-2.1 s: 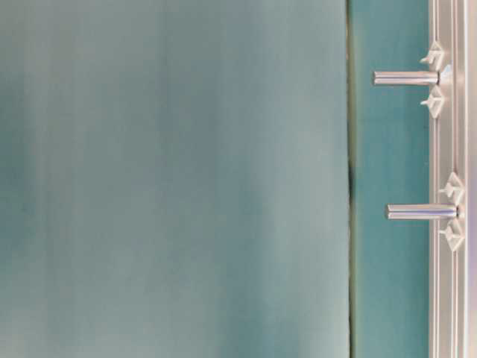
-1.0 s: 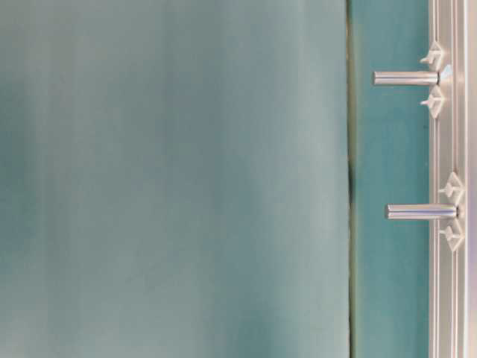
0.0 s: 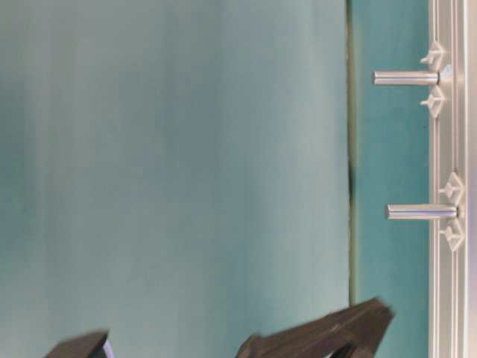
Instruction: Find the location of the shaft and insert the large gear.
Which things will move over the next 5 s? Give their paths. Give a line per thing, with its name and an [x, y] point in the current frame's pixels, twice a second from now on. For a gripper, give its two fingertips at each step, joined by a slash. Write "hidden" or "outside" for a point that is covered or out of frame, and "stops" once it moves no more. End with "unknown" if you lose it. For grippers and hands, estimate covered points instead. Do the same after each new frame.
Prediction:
robot's left gripper: [368, 315]/[369, 318] [417, 287]/[419, 289] [463, 280]/[467, 282] outside outside outside outside outside outside outside outside

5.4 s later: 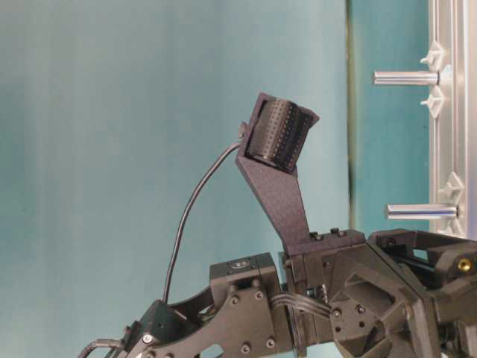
large blue gear: hidden hidden [476, 246] [432, 213] [357, 169] [318, 129] [320, 89] [347, 77] [371, 77] [377, 72] [373, 75]
robot's left gripper: outside outside outside [384, 190]/[424, 200] [310, 152]/[334, 159] [275, 119]/[292, 121] [280, 81]/[300, 80] [314, 69]/[339, 64] [337, 68]/[366, 62] [338, 66]/[366, 59] [334, 72]/[360, 67]

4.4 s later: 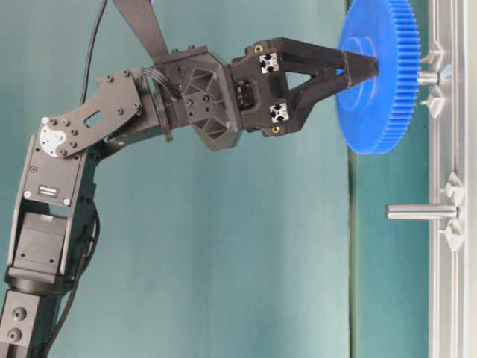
large blue gear: [379, 72] [373, 75] [373, 75] [374, 75] [371, 79] [373, 77] [376, 74] [374, 75] [373, 75] [373, 75] [413, 76]
robot's left gripper: [339, 64]/[368, 57] [334, 72]/[360, 67] [336, 69]/[364, 64] [339, 71]/[367, 68] [325, 64]/[351, 58] [340, 69]/[368, 63] [335, 72]/[362, 66] [335, 74]/[362, 68] [333, 75]/[365, 67] [333, 82]/[364, 75] [289, 62]/[313, 52]

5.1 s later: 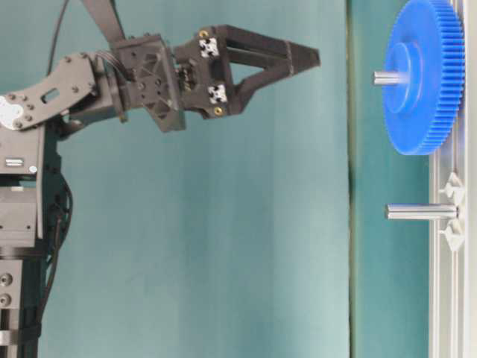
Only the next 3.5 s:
robot's left gripper: [287, 58]/[310, 47] [289, 55]/[312, 44] [289, 77]/[312, 67] [251, 115]/[266, 104] [223, 144]/[229, 133] [208, 179]/[208, 171] [204, 201]/[201, 198] [198, 223]/[192, 227]

